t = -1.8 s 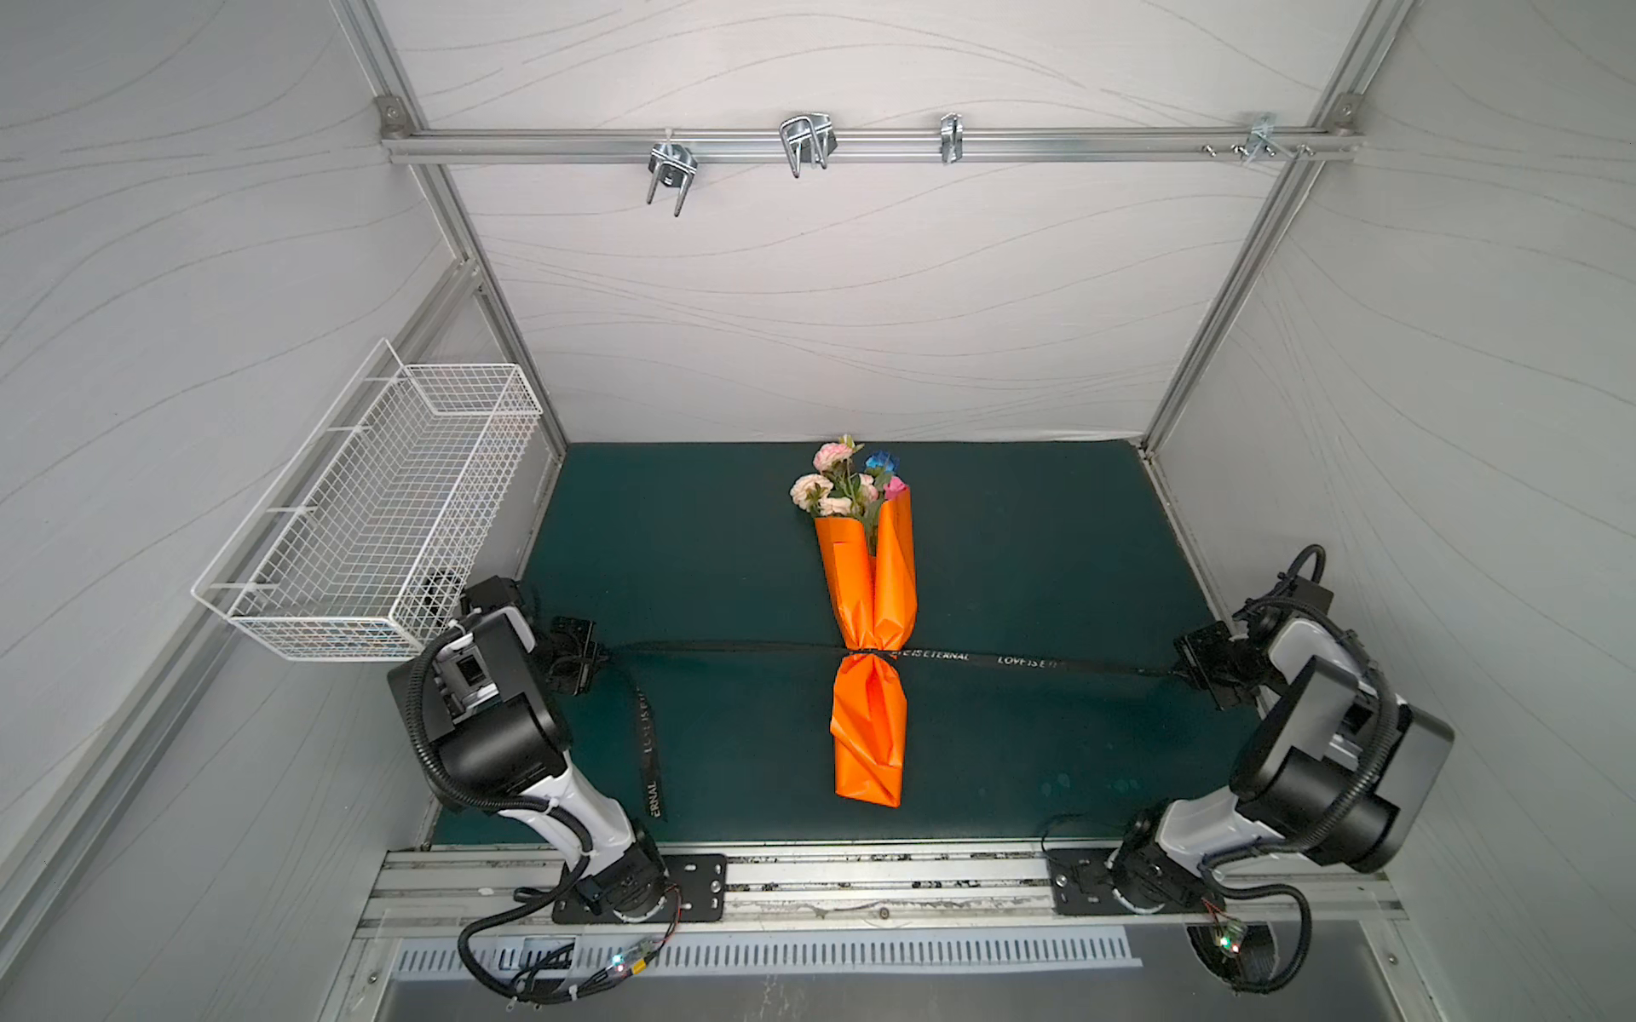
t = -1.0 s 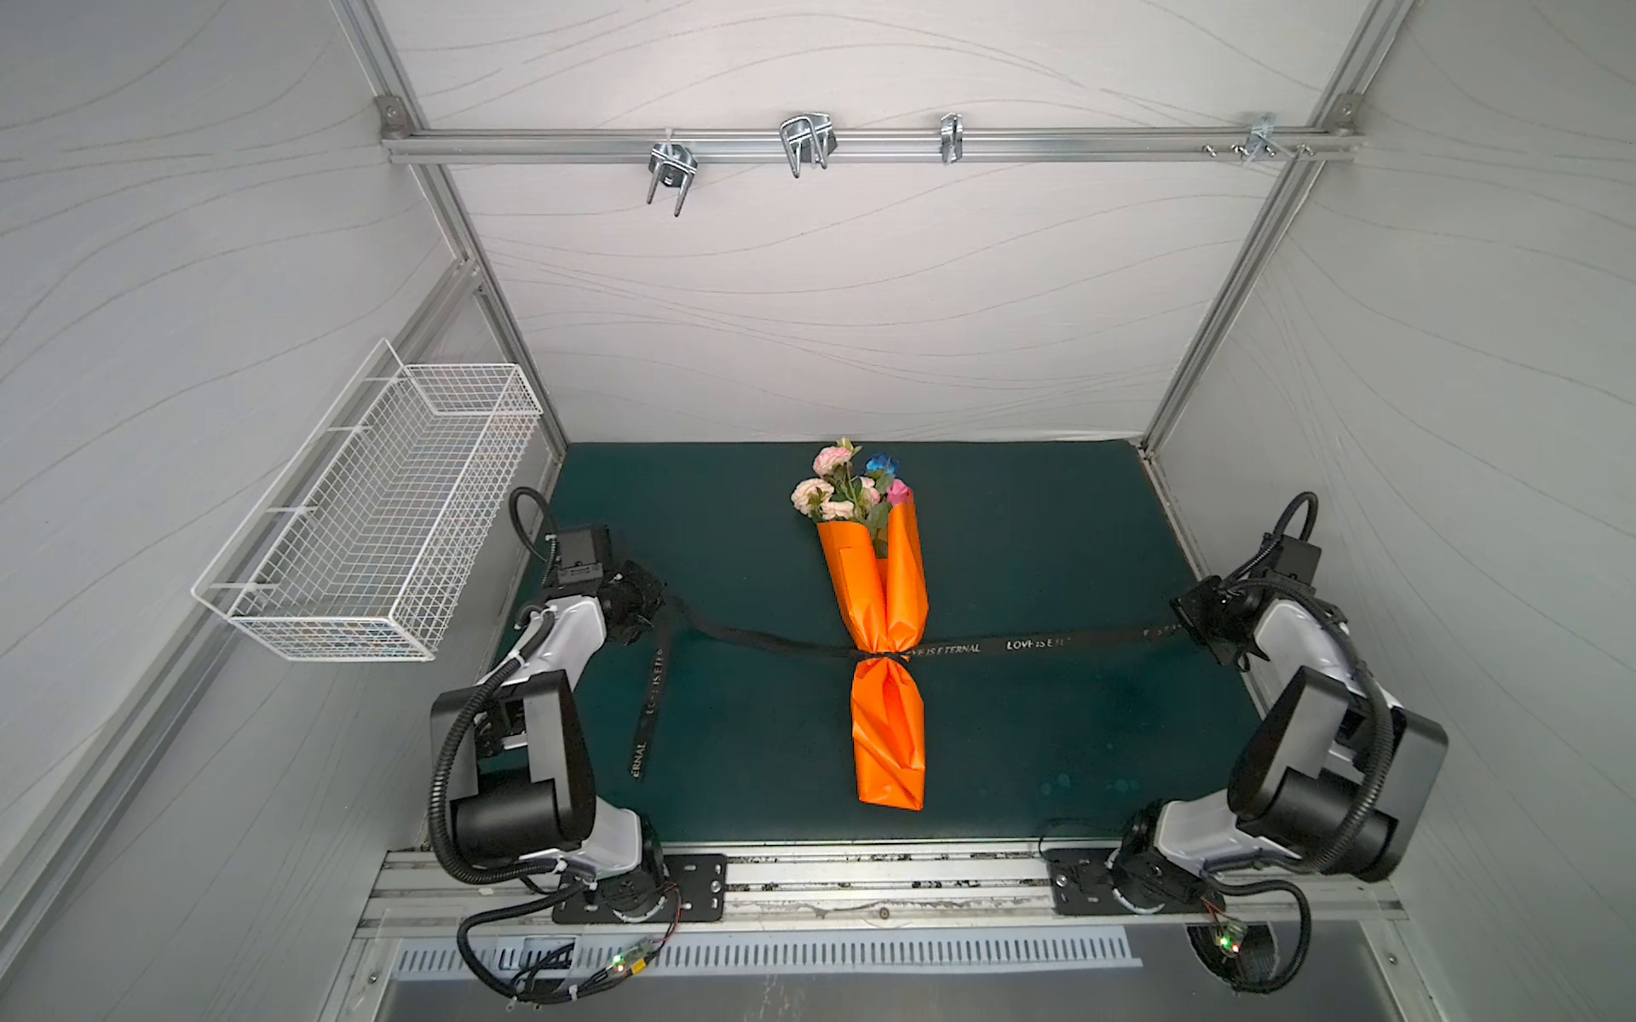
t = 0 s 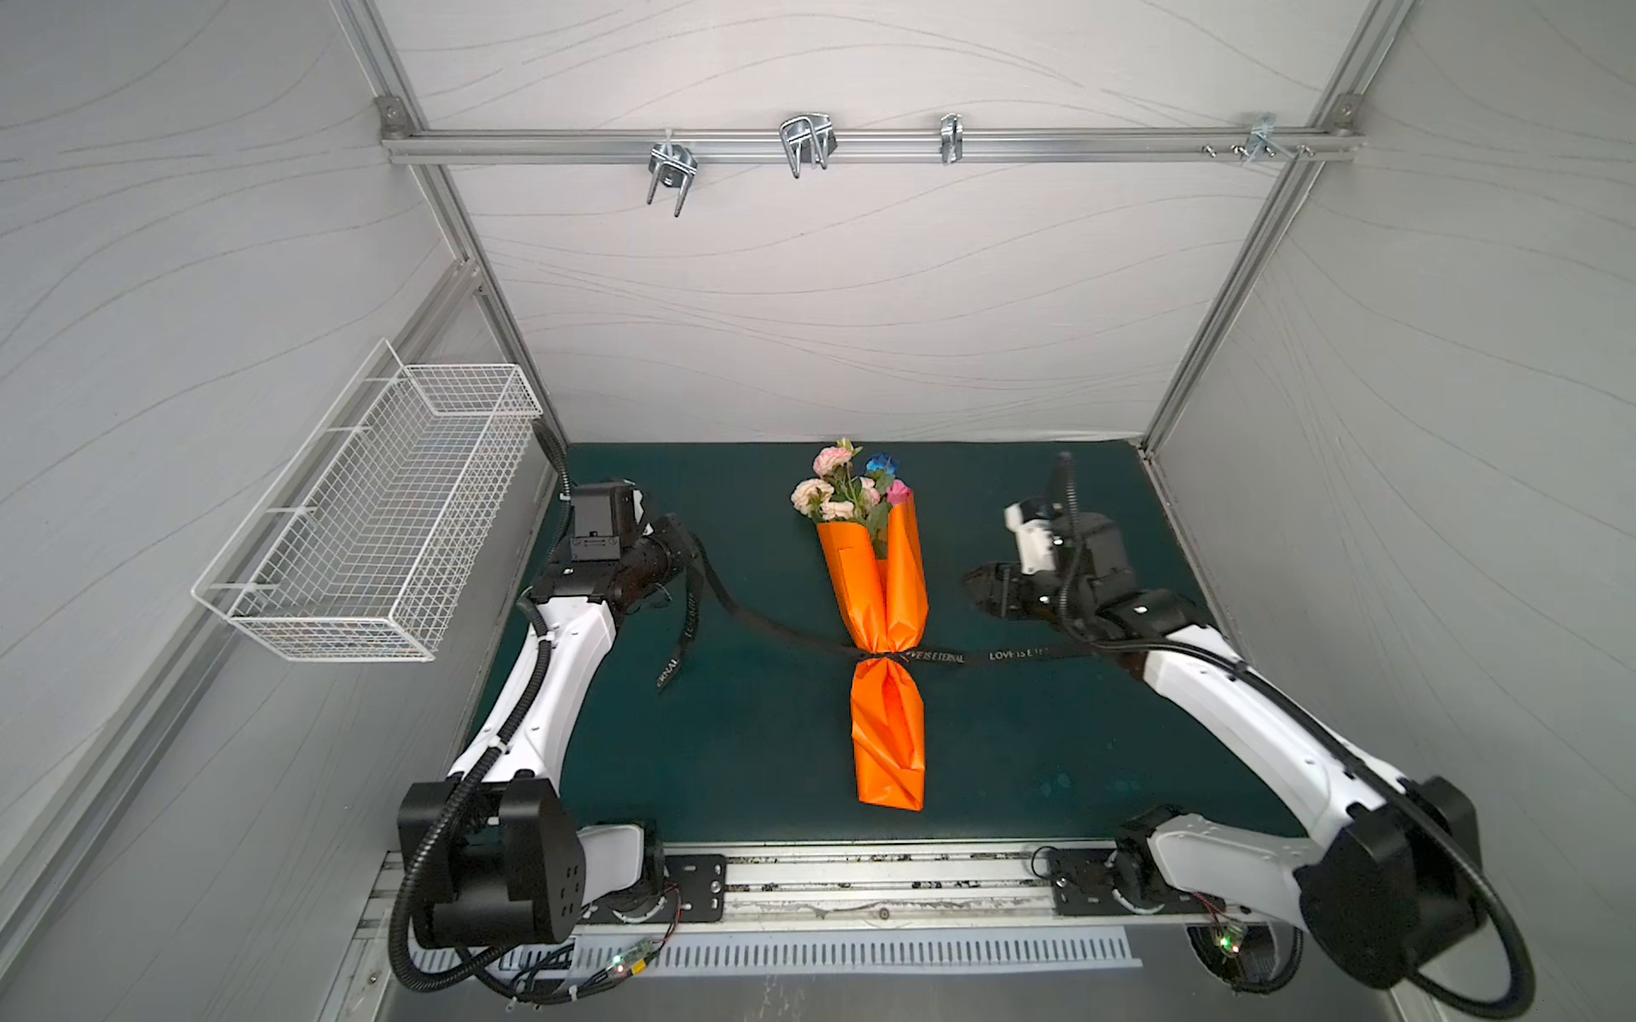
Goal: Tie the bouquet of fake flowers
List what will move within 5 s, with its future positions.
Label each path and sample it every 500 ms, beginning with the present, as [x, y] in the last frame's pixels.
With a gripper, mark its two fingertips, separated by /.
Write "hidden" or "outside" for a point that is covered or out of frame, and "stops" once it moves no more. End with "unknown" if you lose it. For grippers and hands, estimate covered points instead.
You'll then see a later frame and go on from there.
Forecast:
black printed ribbon: [862, 654] [862, 654] [862, 654] [872, 653] [882, 652] stops
robot's left gripper: [688, 543]/[689, 543] [692, 550]/[692, 550] [686, 555]/[687, 555] [673, 598]/[696, 583] [739, 584]/[771, 582] [801, 607]/[827, 637] [810, 596]/[830, 619] [822, 591]/[822, 591] stops
robot's right gripper: [965, 577]/[1002, 576] [775, 660]/[798, 618] [770, 643]/[788, 611] [812, 600]/[812, 600] [837, 590]/[837, 590] [852, 583]/[852, 583] [849, 585]/[849, 585] [858, 590]/[858, 590] [929, 589]/[959, 582] [1057, 646]/[1097, 662] [968, 651]/[1019, 642]

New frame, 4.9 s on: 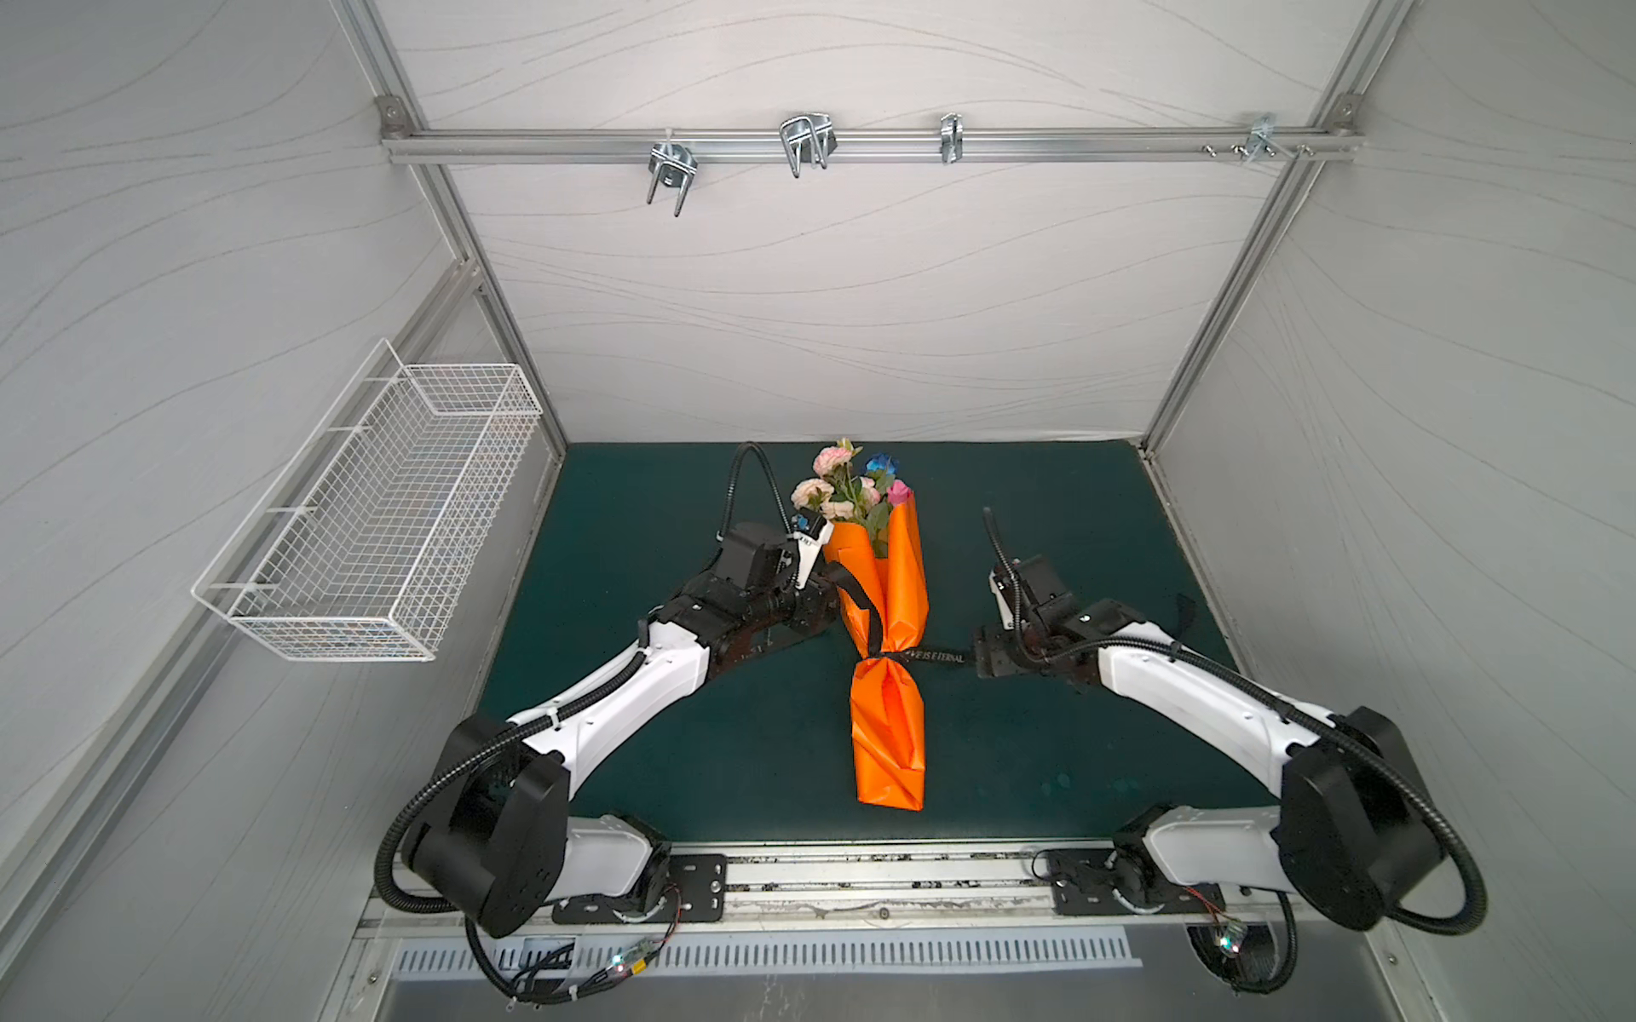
black printed ribbon: [895, 652] [895, 652] [894, 652] [892, 652] [892, 652] [892, 652] [886, 642] [876, 624] [861, 619] [845, 626] [842, 637]
robot's left gripper: [829, 582]/[829, 582] [818, 573]/[818, 573] [816, 570]/[816, 570] [811, 561]/[811, 561] [818, 565]/[818, 566] [824, 573]/[824, 573] [844, 587]/[844, 587] [871, 592]/[871, 592] [875, 599]/[876, 599] [884, 623]/[884, 624] [890, 643]/[890, 643]
robot's right gripper: [979, 649]/[1027, 642] [944, 683]/[1003, 670] [960, 631]/[1022, 634] [1119, 621]/[1176, 666] [1140, 606]/[1188, 652] [1145, 622]/[1146, 623] [1039, 494]/[1039, 494] [836, 483]/[836, 483] [755, 464]/[755, 464] [721, 537]/[721, 537] [727, 590]/[735, 585]

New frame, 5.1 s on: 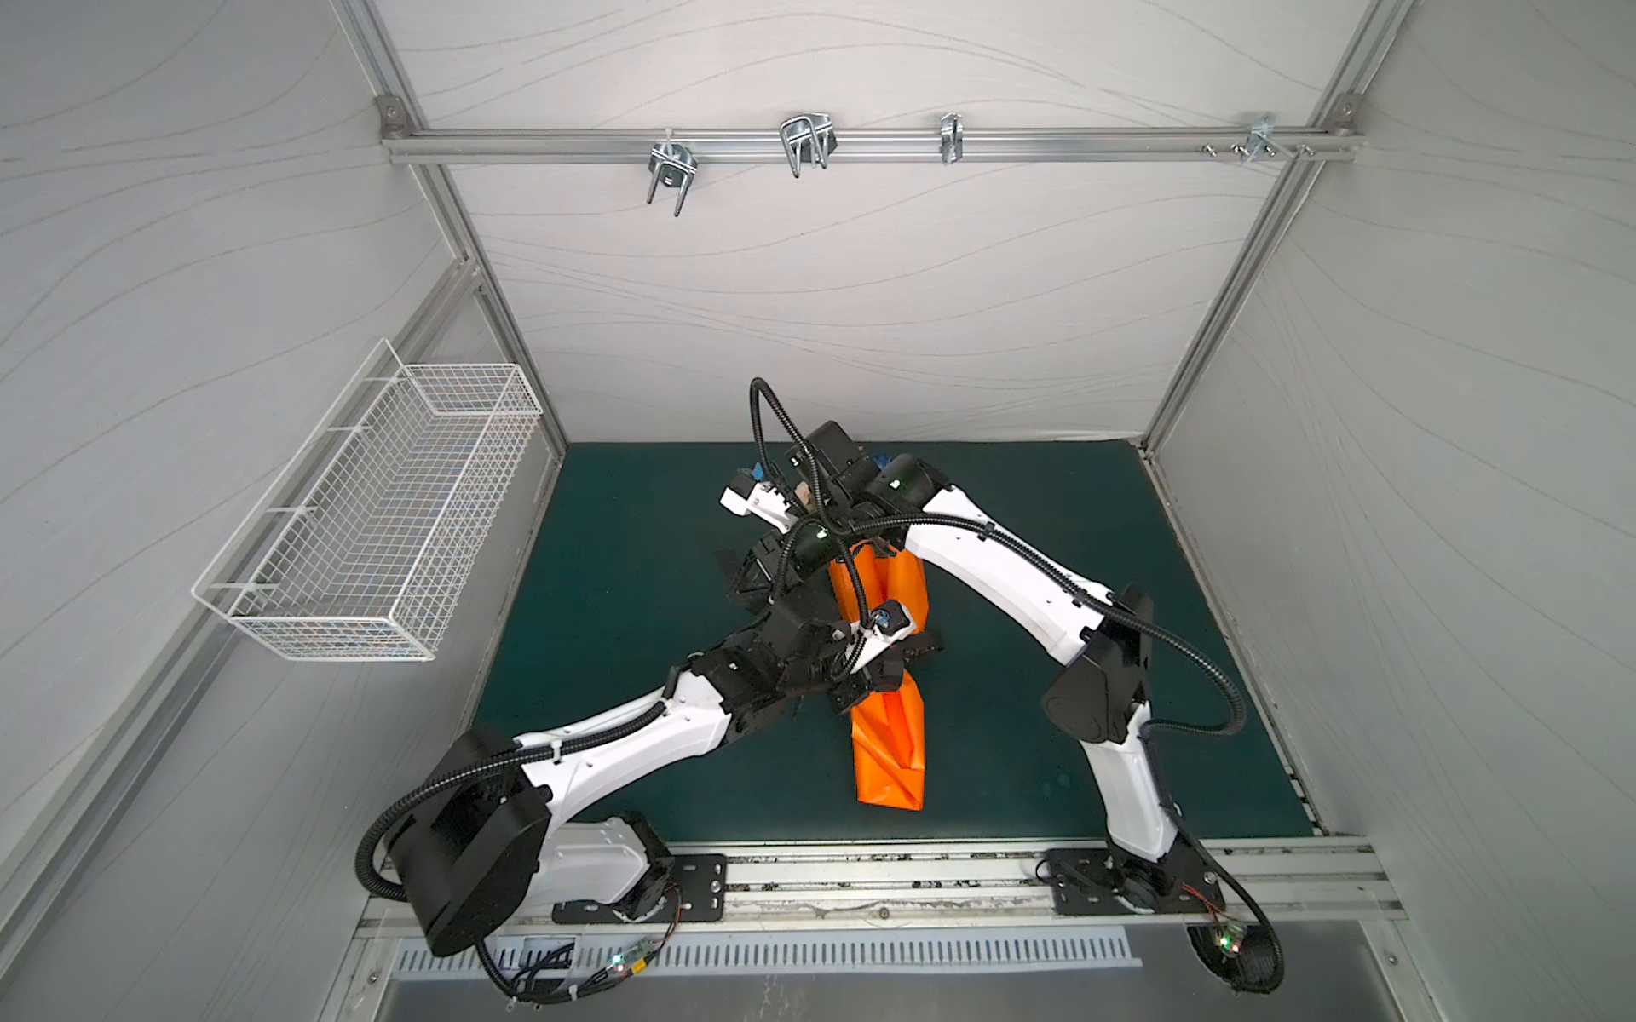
black printed ribbon: [841, 639] [835, 649] [835, 654] [834, 650] [831, 648] [829, 647] [833, 646] [842, 648] [863, 652] [882, 658] [888, 661]
robot's left gripper: [890, 650]/[890, 651] [882, 646]/[882, 647] [865, 604]/[865, 604] [841, 583]/[842, 583] [842, 582]/[842, 582] [844, 588]/[844, 588] [844, 591]/[844, 591] [839, 588]/[839, 588] [822, 612]/[822, 613] [795, 659]/[796, 659] [795, 662]/[795, 662]
robot's right gripper: [728, 598]/[743, 590] [786, 557]/[817, 547] [924, 564]/[967, 558] [798, 709]/[836, 673] [715, 734]/[761, 683] [709, 717]/[752, 679] [740, 716]/[741, 715] [780, 670]/[780, 669] [938, 659]/[939, 659] [1028, 670]/[1028, 670] [1075, 690]/[1075, 690]

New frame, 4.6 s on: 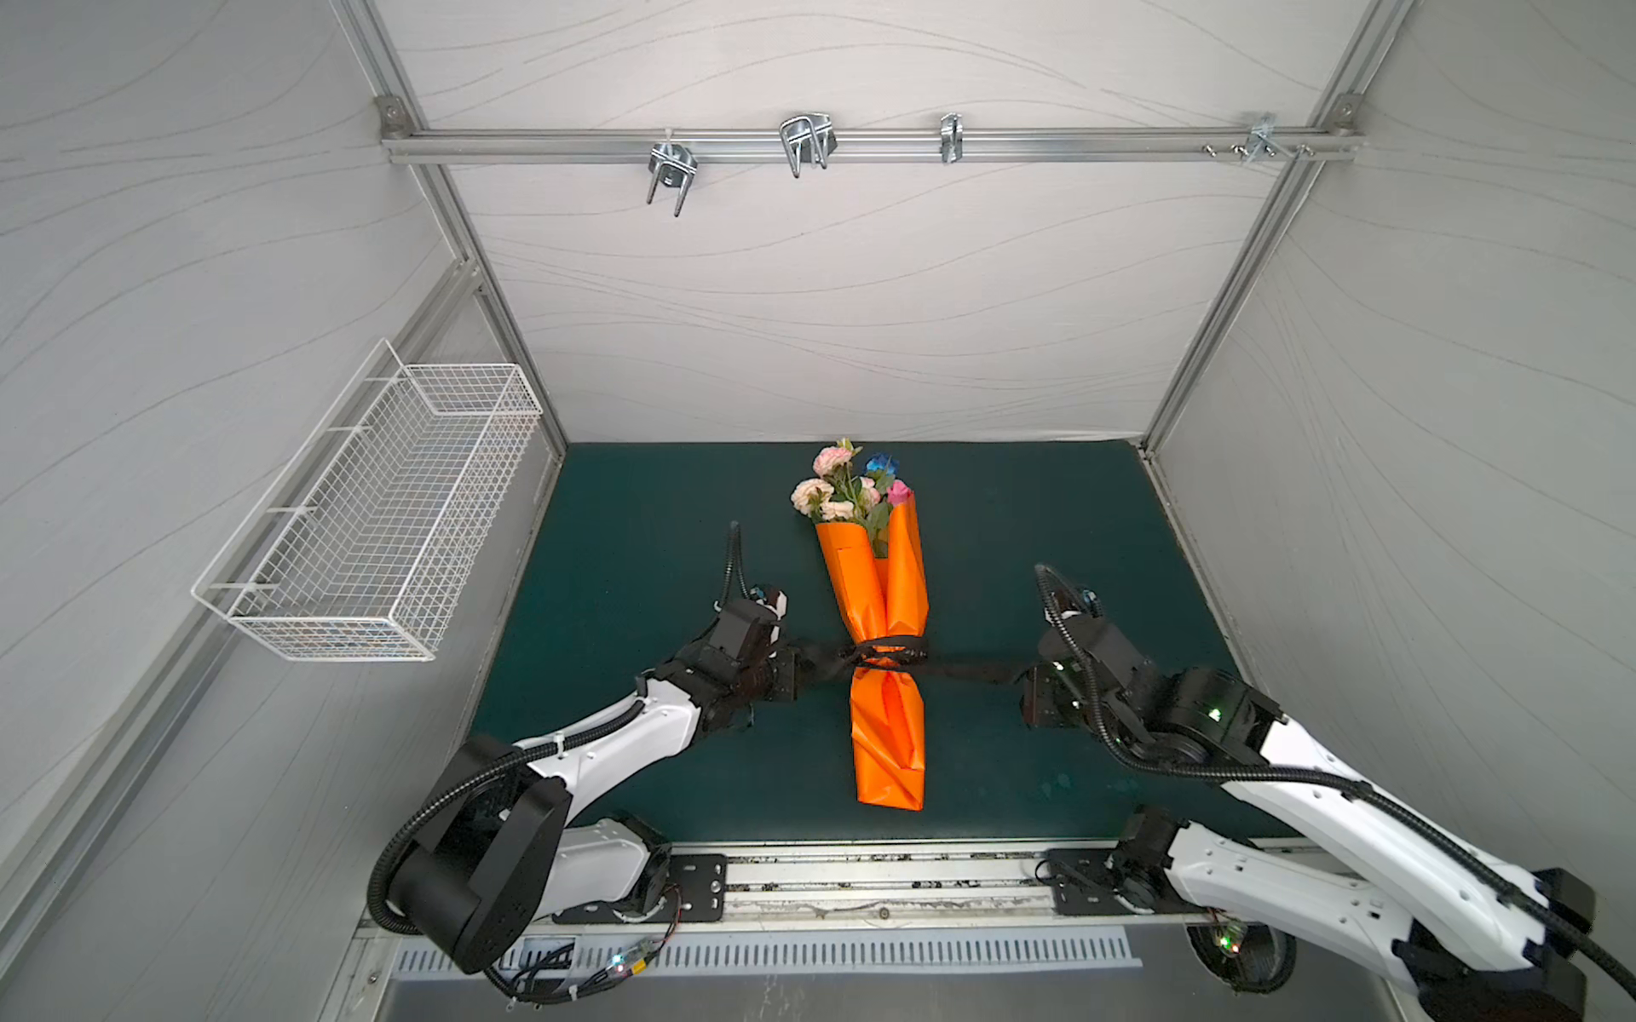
robot's left gripper: [793, 662]/[794, 662] [794, 662]/[795, 662] [786, 664]/[803, 666] [772, 693]/[800, 691] [850, 598]/[872, 615] [877, 627]/[888, 653] [879, 627]/[886, 643] [886, 637]/[886, 638] [892, 629]/[892, 629] stops
robot's right gripper: [1034, 674]/[1034, 674] [1084, 693]/[1084, 693] [1076, 713]/[1094, 717] [986, 709]/[1006, 707] [935, 691]/[951, 687] [941, 708]/[963, 704] [932, 700]/[954, 696] [926, 702]/[948, 696] [926, 696]/[933, 694] [920, 659]/[920, 659] [896, 663]/[896, 663]

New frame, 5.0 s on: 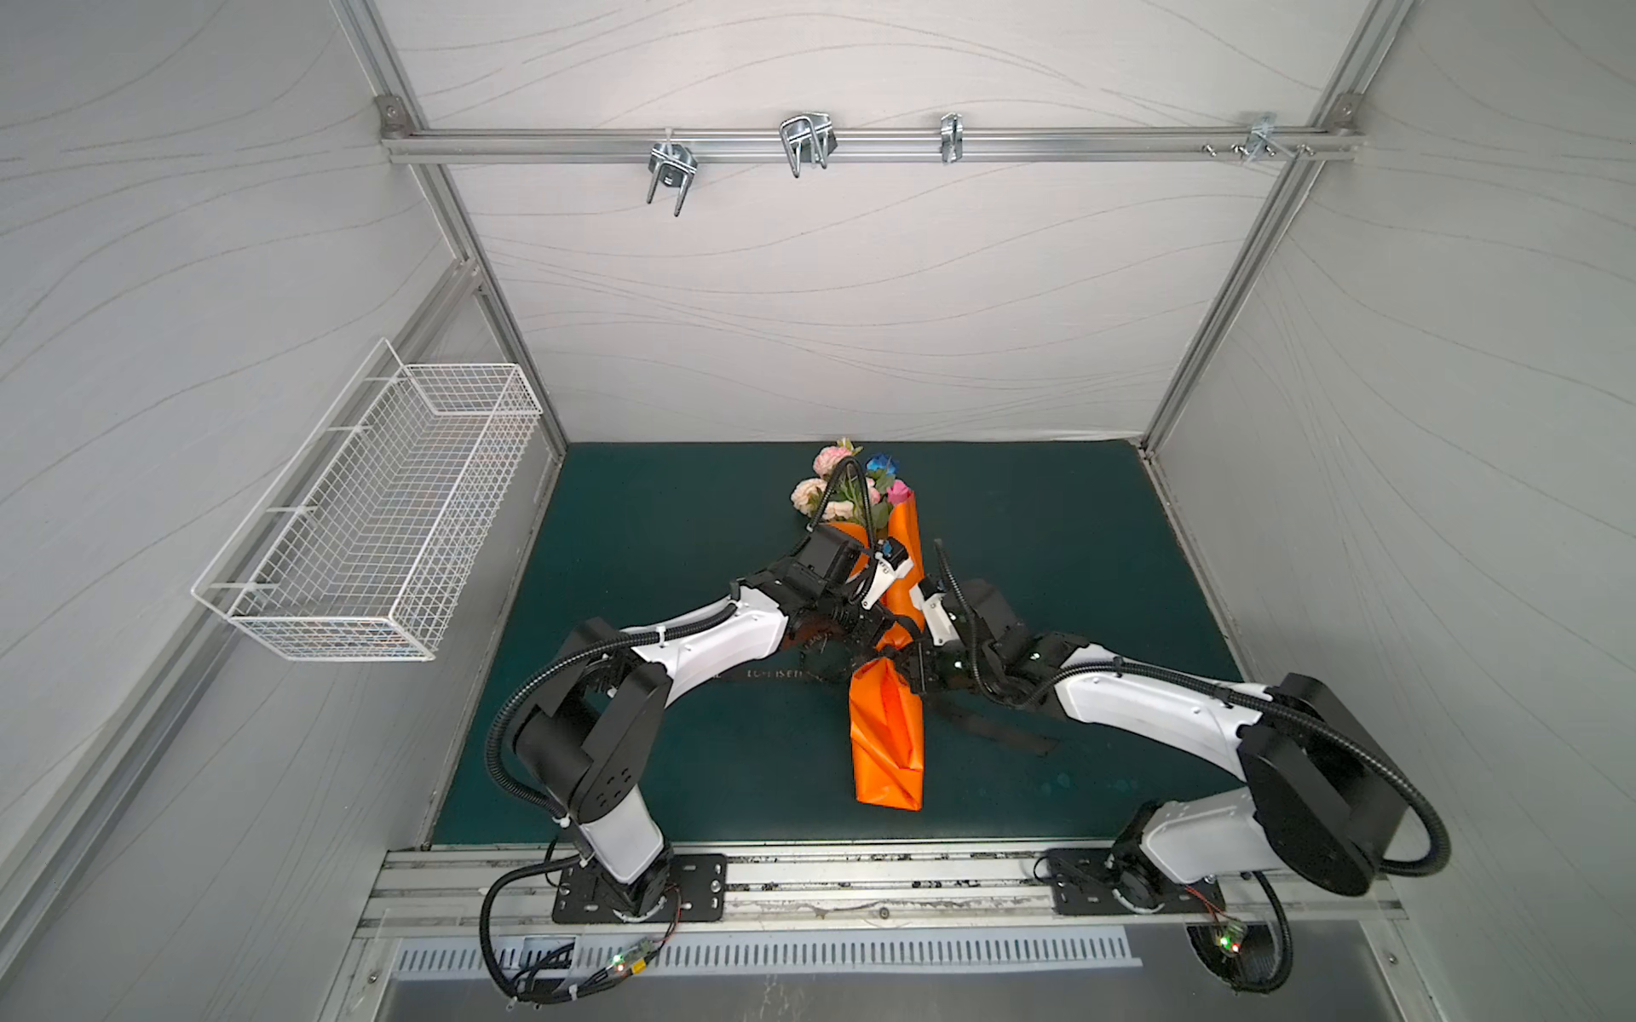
robot's left gripper: [894, 622]/[894, 622] [894, 624]/[894, 624] [901, 633]/[901, 633] [898, 643]/[898, 643] [892, 652]/[892, 652] [891, 654]/[892, 654] [891, 661]/[891, 661] stops
robot's right gripper: [896, 663]/[896, 663] [892, 641]/[892, 641] [889, 625]/[890, 625] [888, 638]/[890, 638] [895, 638]/[911, 639] [913, 631]/[928, 632] [898, 608]/[902, 608] [888, 641]/[896, 641] [890, 645]/[902, 643] [884, 651]/[899, 649] [885, 644]/[887, 644]

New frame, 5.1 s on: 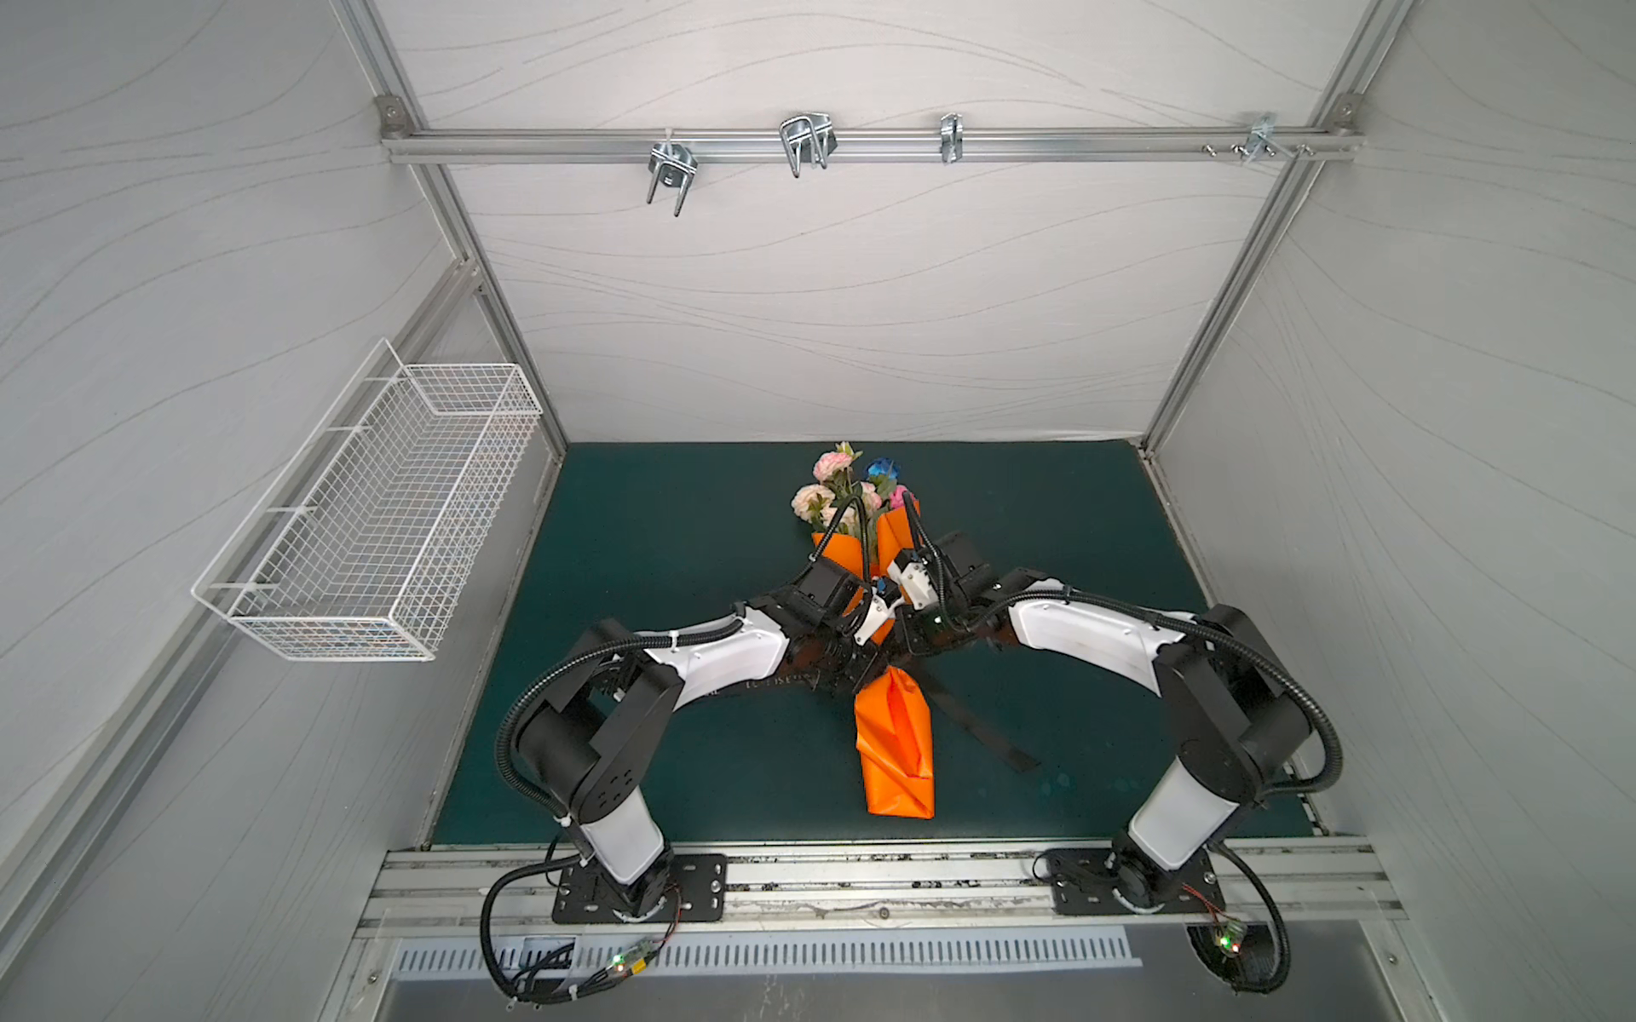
robot's left gripper: [886, 669]/[886, 669] [887, 666]/[887, 666] [889, 661]/[889, 661] [883, 667]/[883, 667] [882, 668]/[883, 668] [882, 666]/[882, 666] [882, 664]/[882, 664] [882, 665]/[882, 665] [881, 665]/[881, 665] [884, 664]/[884, 664] [863, 645]/[885, 659]

